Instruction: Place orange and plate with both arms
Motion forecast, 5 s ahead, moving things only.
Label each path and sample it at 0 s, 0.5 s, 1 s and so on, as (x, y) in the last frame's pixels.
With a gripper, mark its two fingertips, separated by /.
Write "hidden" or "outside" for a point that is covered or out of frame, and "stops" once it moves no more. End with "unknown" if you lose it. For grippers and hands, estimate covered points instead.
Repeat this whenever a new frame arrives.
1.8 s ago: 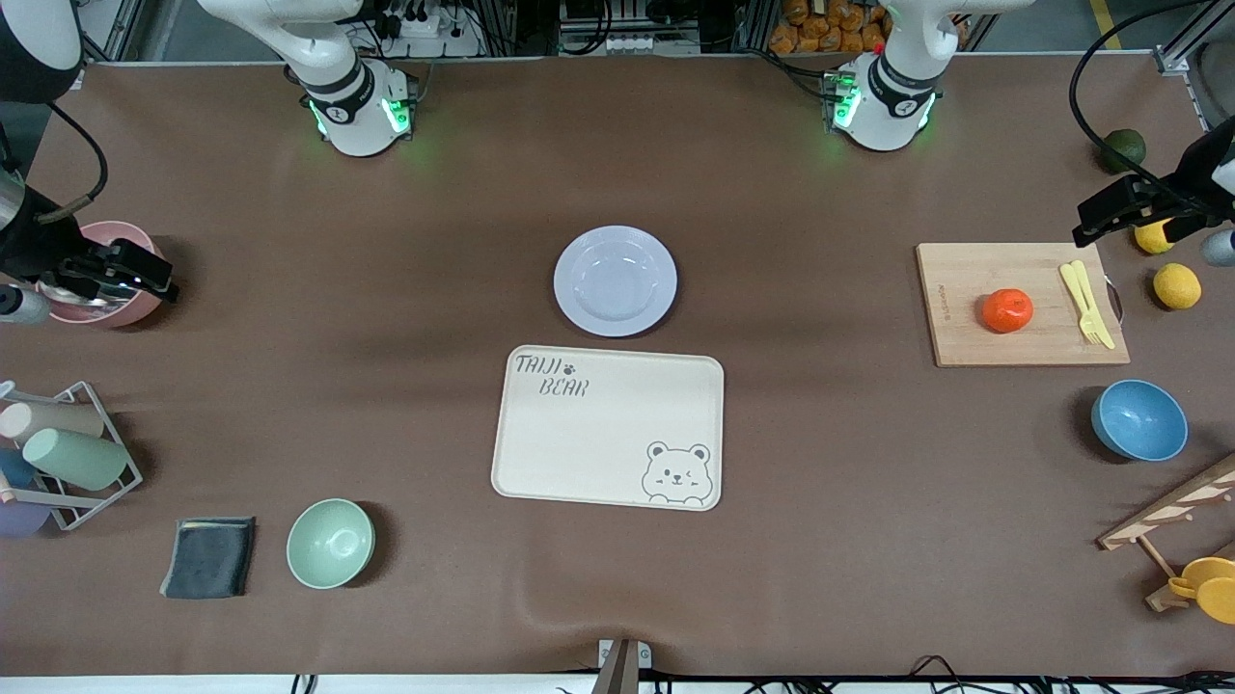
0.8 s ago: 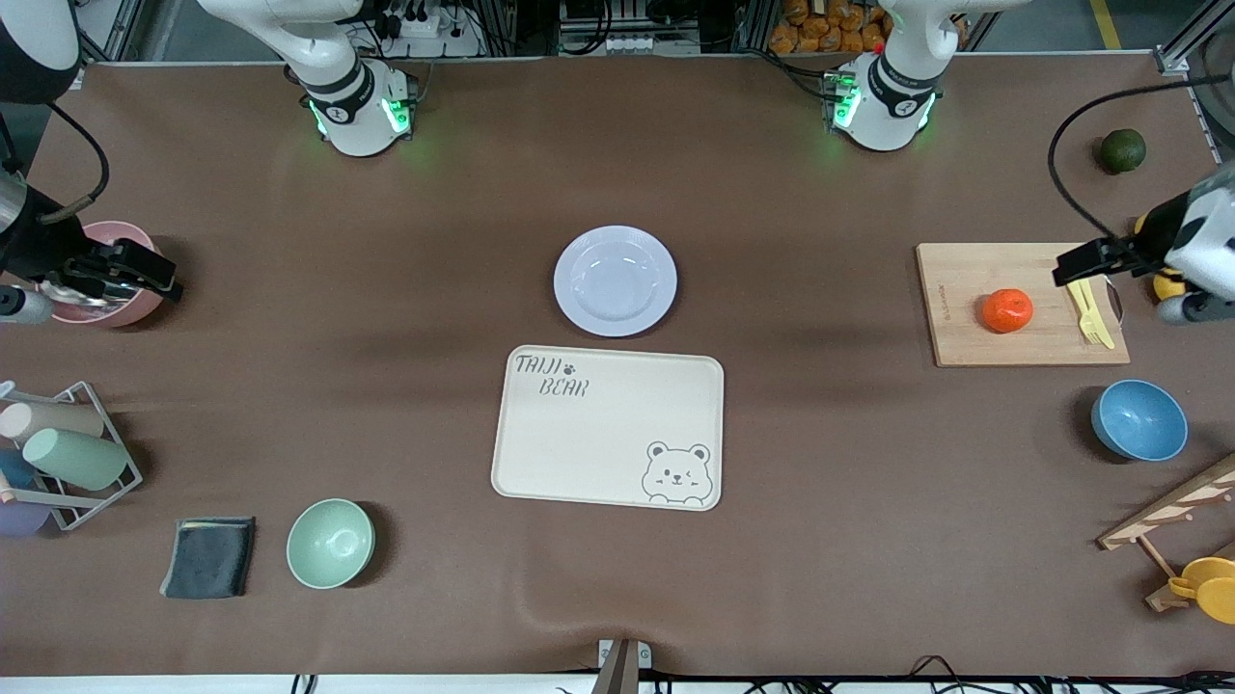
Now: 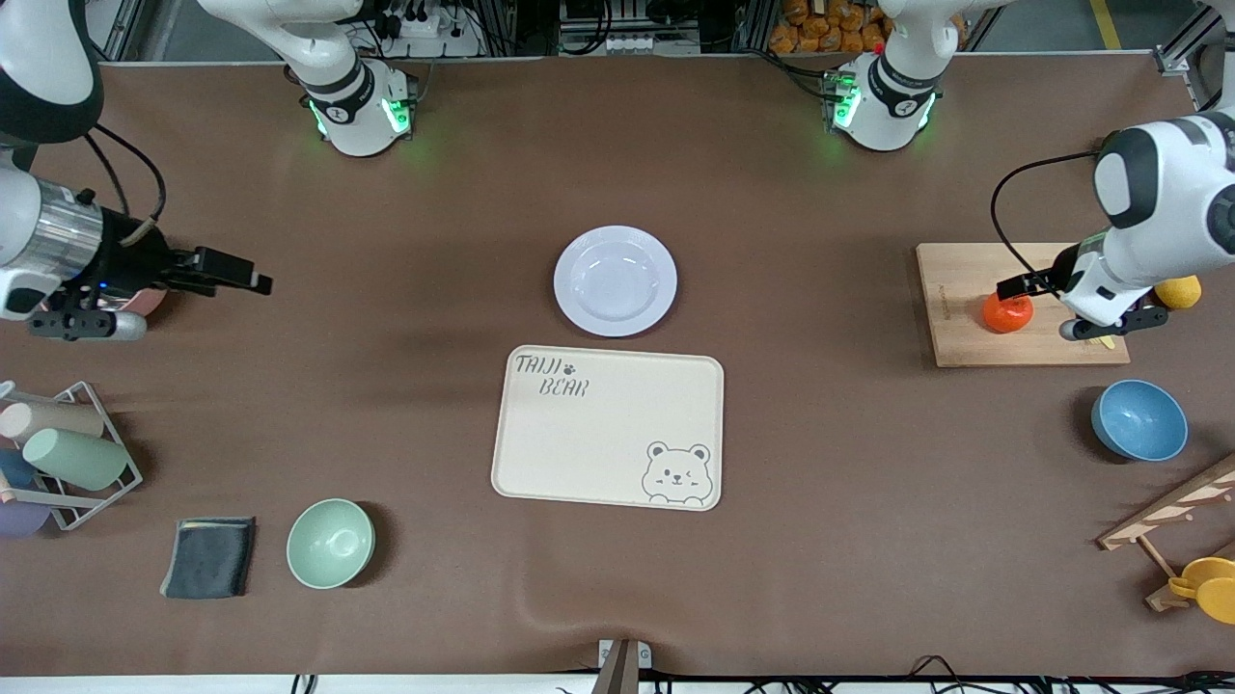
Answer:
orange: (1005, 310) (1005, 310) (1002, 310) (991, 316) (981, 322) (866, 330) hidden hidden (600, 281) (607, 278) (612, 276)
robot's left gripper: (1003, 295)/(1056, 285) (994, 307)/(1044, 297) (984, 313)/(1033, 304) (987, 316)/(1032, 308) (985, 322)/(1023, 318) (858, 347)/(899, 345) (688, 317)/(727, 307) (618, 289)/(653, 275) (597, 283)/(630, 268) (600, 318)/(642, 293) (692, 340)/(739, 307)
robot's right gripper: (219, 289)/(270, 287) (297, 290)/(334, 288) (349, 308)/(378, 304) (393, 323)/(415, 316) (410, 321)/(432, 313) (442, 323)/(465, 312) (469, 322)/(494, 310) (507, 314)/(535, 302) (507, 321)/(532, 306) (508, 319)/(532, 306) (530, 314)/(548, 302)

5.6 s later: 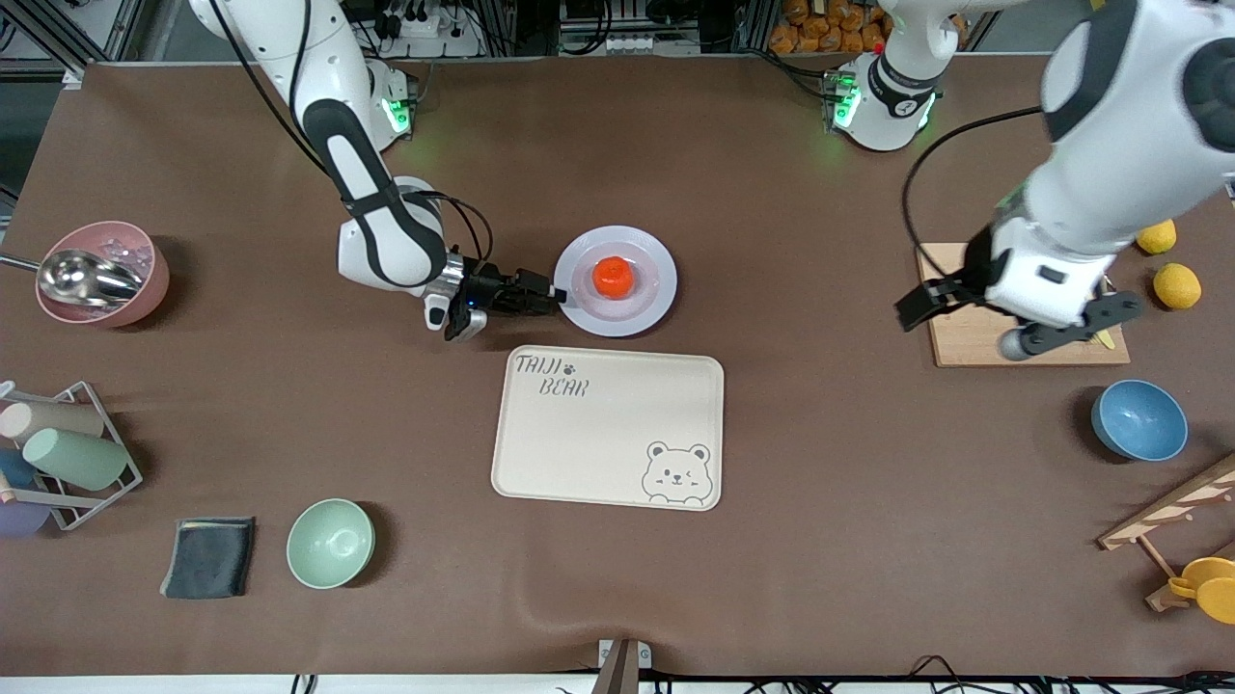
orange: (612, 276) (612, 276) (639, 280) (651, 283) (649, 289) (636, 343) (632, 408) (633, 430) stops
pale lavender plate: (616, 280) (616, 280) (626, 277) (631, 276) (630, 280) (619, 331) (615, 395) (617, 416) stops
robot's left gripper: (906, 324)/(970, 301) (1020, 286)/(1097, 273) (1051, 267)/(1130, 255) (1045, 267)/(1123, 256) stops
robot's right gripper: (550, 307)/(566, 296) (557, 305)/(570, 296) (583, 292)/(584, 292) (586, 292)/(587, 292) (578, 295)/(579, 294) (561, 341)/(562, 341) (560, 412)/(560, 412) (563, 427)/(564, 426) (561, 426)/(565, 423) (539, 428)/(547, 425) (519, 423)/(531, 424)

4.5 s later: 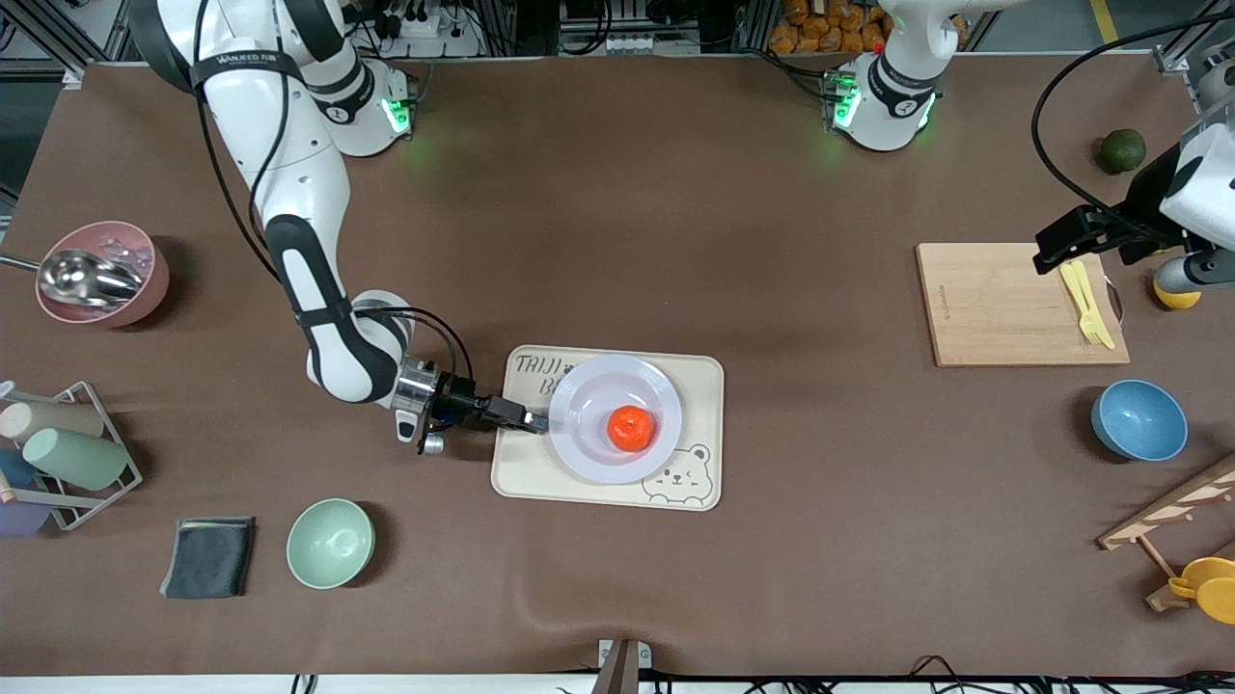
robot's right gripper: (539, 428)/(547, 425) (515, 423)/(527, 425) (424, 422)/(442, 425) (288, 406)/(313, 406) (203, 391)/(252, 387) (120, 382)/(182, 375) (105, 376)/(169, 368) (87, 371)/(153, 363) (46, 342)/(117, 334) (37, 303)/(114, 297) (68, 300)/(141, 295)

